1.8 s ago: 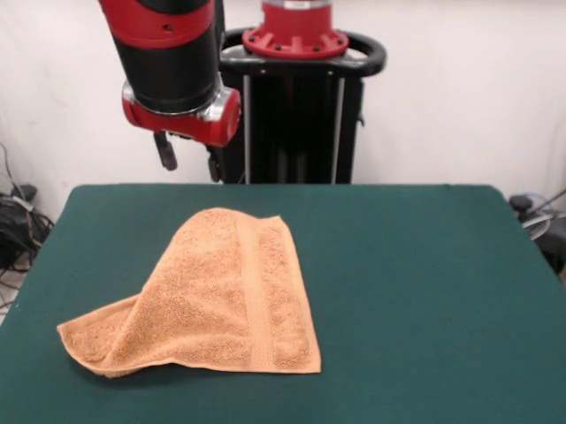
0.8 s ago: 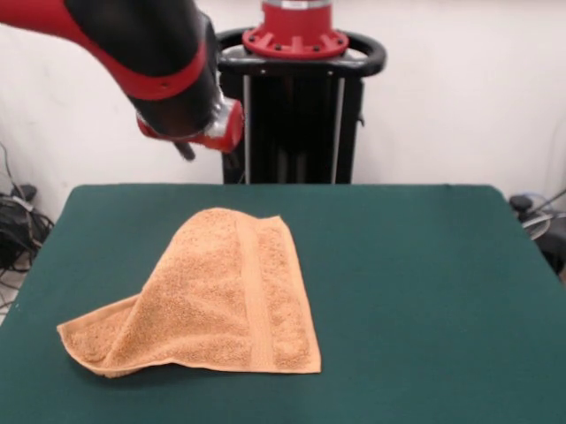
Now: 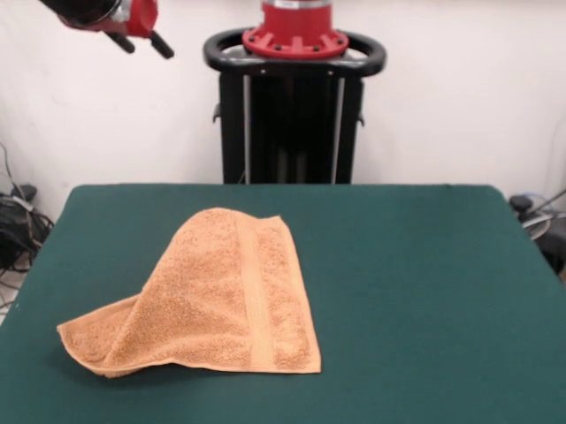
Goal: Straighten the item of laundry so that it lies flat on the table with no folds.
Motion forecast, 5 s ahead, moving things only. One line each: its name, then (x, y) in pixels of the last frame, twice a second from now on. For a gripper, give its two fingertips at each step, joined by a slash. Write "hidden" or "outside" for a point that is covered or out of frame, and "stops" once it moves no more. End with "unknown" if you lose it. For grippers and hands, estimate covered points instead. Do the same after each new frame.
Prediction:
gripper: (166, 56)/(139, 54) (177, 63)/(150, 61) (187, 89)/(161, 87) (199, 119)/(173, 118) (207, 185)/(182, 183) (206, 232)/(182, 230) (216, 239)/(192, 239) (216, 239)/(192, 239) (216, 239)/(192, 239) (216, 239)/(192, 239) (212, 242)/(189, 242)

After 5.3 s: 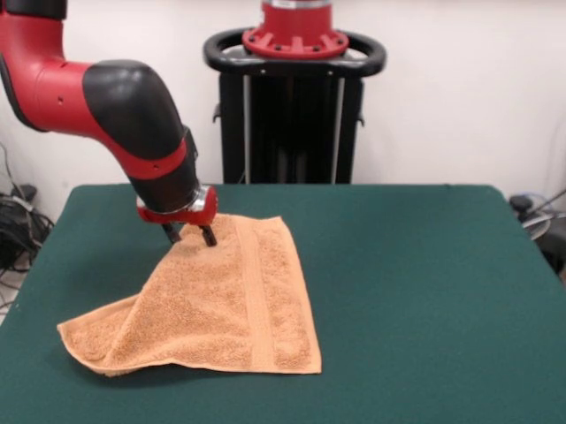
orange towel: (218, 306) (218, 306) (218, 306) (220, 311) (222, 332) (223, 337) (227, 343) (231, 354) (236, 365) (236, 358) (231, 352)
gripper: (212, 243)/(188, 243) (212, 243)/(188, 243) (212, 243)/(188, 244) (214, 246)/(190, 246) (215, 266)/(191, 265) (206, 271)/(206, 271) (209, 275)/(209, 275) (213, 282)/(213, 282) (220, 286)/(220, 286) (220, 265)/(219, 265) (232, 250)/(218, 251)

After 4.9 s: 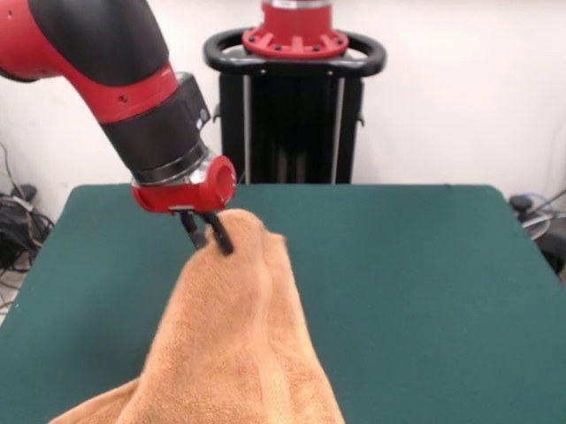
orange towel: (232, 350) (229, 369) (229, 369) (229, 369) (229, 369) (229, 369) (229, 369) (229, 370) (232, 371) (237, 372) (247, 373)
gripper: (231, 250)/(218, 251) (261, 254)/(231, 255) (256, 262)/(226, 262) (218, 267)/(187, 265) (213, 290)/(182, 286) (224, 278)/(194, 275) (213, 292)/(185, 288) (215, 307)/(187, 303) (220, 307)/(192, 304) (236, 310)/(207, 307) (253, 311)/(224, 309)

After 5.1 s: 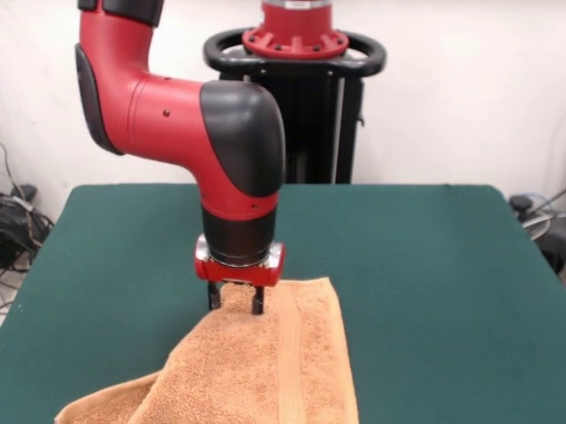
orange towel: (249, 374) (253, 374) (257, 375) (261, 378) (265, 380) (266, 381) (266, 381) (266, 381) (269, 371) (274, 357) (269, 346)
gripper: (255, 312)/(226, 309) (264, 314)/(235, 312) (268, 317)/(239, 315) (274, 321)/(244, 318) (284, 329)/(254, 325) (282, 328)/(257, 325) (272, 326)/(272, 326) (272, 326)/(272, 326) (279, 299)/(279, 299) (301, 262)/(301, 262) (281, 259)/(281, 259)

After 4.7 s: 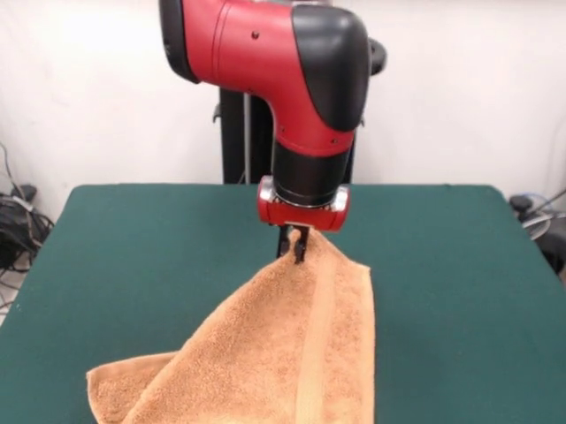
orange towel: (274, 352) (265, 342) (256, 327) (249, 298) (247, 269) (247, 275) stops
gripper: (295, 258)/(295, 258) (277, 258)/(277, 258) (274, 239)/(274, 239) (257, 199)/(257, 199) (250, 182)/(244, 181) (260, 179)/(237, 177) (245, 165)/(221, 161) (196, 183)/(170, 177) (139, 210)/(109, 201) (152, 235)/(116, 226) (155, 244)/(121, 233)

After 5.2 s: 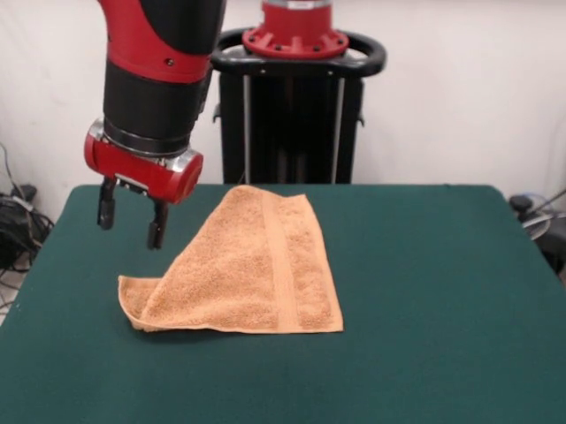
gripper: (153, 243)/(120, 231) (142, 244)/(109, 231) (150, 248)/(121, 231) (169, 264)/(143, 246) (186, 314)/(161, 295) (253, 352)/(227, 330) (307, 368)/(283, 343) (332, 388)/(310, 363) (313, 347)/(296, 323) (250, 272)/(243, 252) (255, 274)/(248, 256)

